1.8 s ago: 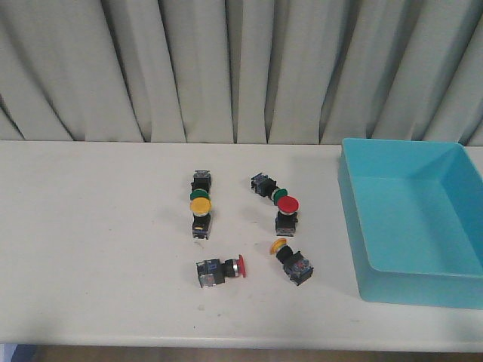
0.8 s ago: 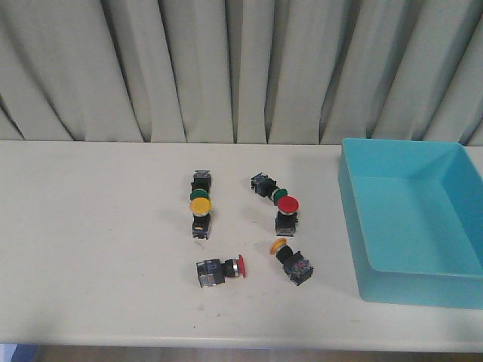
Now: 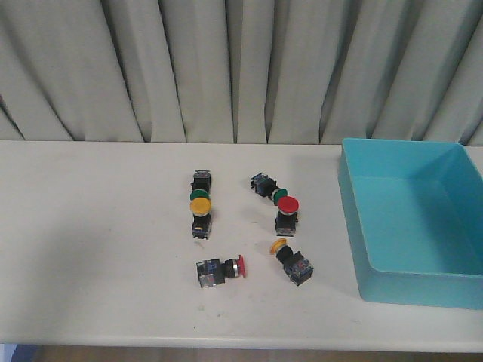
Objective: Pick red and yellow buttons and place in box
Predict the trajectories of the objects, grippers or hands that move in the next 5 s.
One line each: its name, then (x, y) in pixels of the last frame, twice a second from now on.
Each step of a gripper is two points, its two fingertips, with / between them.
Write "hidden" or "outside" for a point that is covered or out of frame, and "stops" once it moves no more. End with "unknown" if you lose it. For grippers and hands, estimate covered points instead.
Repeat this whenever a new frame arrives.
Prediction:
red push button: (287, 216) (287, 216) (287, 216) (287, 216) (287, 216) (287, 216) (286, 217) (286, 218) (285, 218) (290, 208) (301, 183)
robot's left gripper: outside outside outside outside/(31, 69) (204, 89)/(239, 100) (289, 171)/(320, 183) (285, 195)/(314, 208) (282, 209)/(309, 220) (289, 208)/(305, 215) (282, 160)/(300, 164) (285, 101)/(307, 99)
robot's right gripper: outside (470, 82)/(470, 82) (449, 99)/outside (440, 107)/outside (442, 117)/outside (439, 121)/outside (439, 121)/outside (439, 122)/outside (435, 128)/outside (356, 158)/(396, 137) (310, 181)/(347, 152)

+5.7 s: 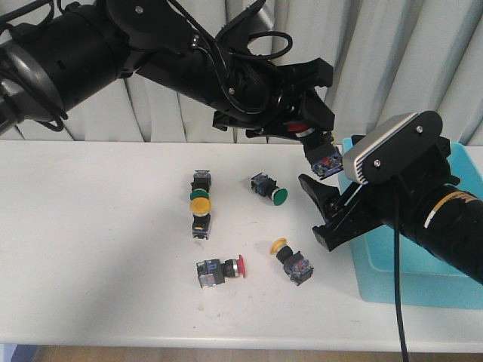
red push button: (317, 149) (321, 148) (323, 148) (342, 145) (386, 133) (415, 134) (391, 182) (376, 217) stops
robot's left gripper: (309, 131)/(331, 123) (316, 134)/(338, 124) (317, 133)/(339, 125) (314, 131)/(346, 127) (244, 48)/(263, 58) (139, 43)/(139, 43) (144, 89)/(144, 89) (144, 89)/(144, 89) (144, 89)/(144, 89) (152, 60)/(170, 71) (190, 133)/(224, 149)
robot's right gripper: (310, 178)/(347, 150) (317, 170)/(342, 153) (317, 170)/(342, 152) (317, 173)/(342, 156) (355, 161)/(382, 149) (407, 153)/(434, 149) (380, 201)/(401, 200) (368, 216)/(391, 214) (399, 117)/(429, 113) (457, 37)/outside (410, 71)/(448, 57)

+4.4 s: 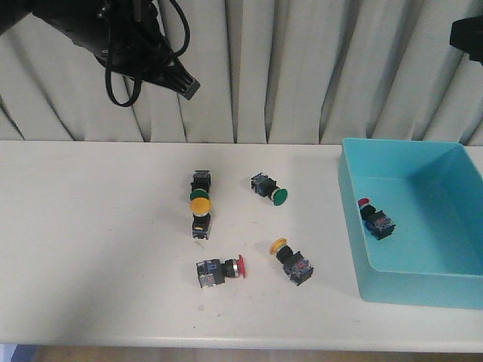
yellow push button: (201, 218) (201, 218) (201, 218) (201, 218) (201, 218) (210, 204) (226, 181) (262, 162) (282, 144) (294, 154) (307, 162)
robot's left gripper: (154, 66)/(161, 71) (174, 108)/(212, 126) (202, 174)/(232, 186) (195, 188)/(226, 193) (196, 209)/(225, 215) (203, 212)/(220, 215) (218, 181)/(236, 182) (268, 148)/(286, 149) (277, 123)/(296, 123) (286, 143)/(304, 143) (310, 146)/(329, 146)
robot's right gripper: (459, 33)/outside (429, 61)/(467, 50) (389, 88)/(425, 70) (380, 118)/(414, 102) (378, 119)/(412, 104) (378, 119)/(412, 104) (370, 151)/(402, 133) (285, 208)/(308, 180) (285, 194)/(312, 164) (287, 183)/(316, 153) (293, 174)/(312, 156)

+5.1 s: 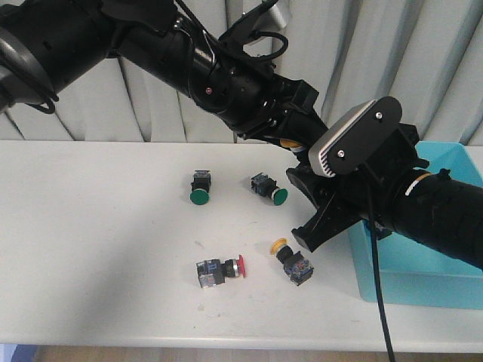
yellow push button: (309, 163) (309, 159) (309, 155) (374, 137) (436, 159) (432, 197) (415, 220) (409, 228) stops
robot's left gripper: (310, 146)/(329, 146) (306, 145)/(326, 146) (299, 122)/(328, 124) (194, 28)/(204, 33) (145, 56)/(145, 56) (155, 93)/(155, 93) (157, 97)/(157, 97) (159, 94)/(159, 94) (160, 93)/(160, 93) stops
robot's right gripper: (293, 174)/(312, 156) (293, 176)/(311, 159) (292, 177)/(311, 160) (339, 161)/(360, 149) (423, 175)/(445, 173) (413, 217)/(432, 217) (403, 222)/(425, 222) (423, 134)/(453, 131) outside outside outside

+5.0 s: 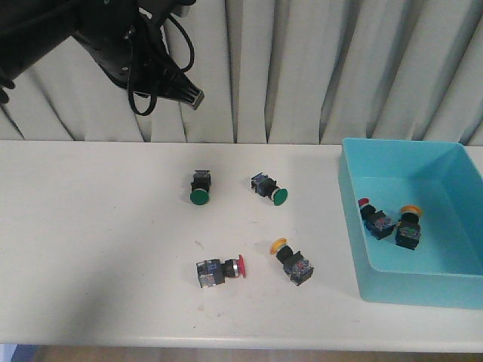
robot's left gripper: (158, 90)/(158, 90) (133, 78)/(133, 78) (6, 251)/(6, 251) outside outside outside outside stops

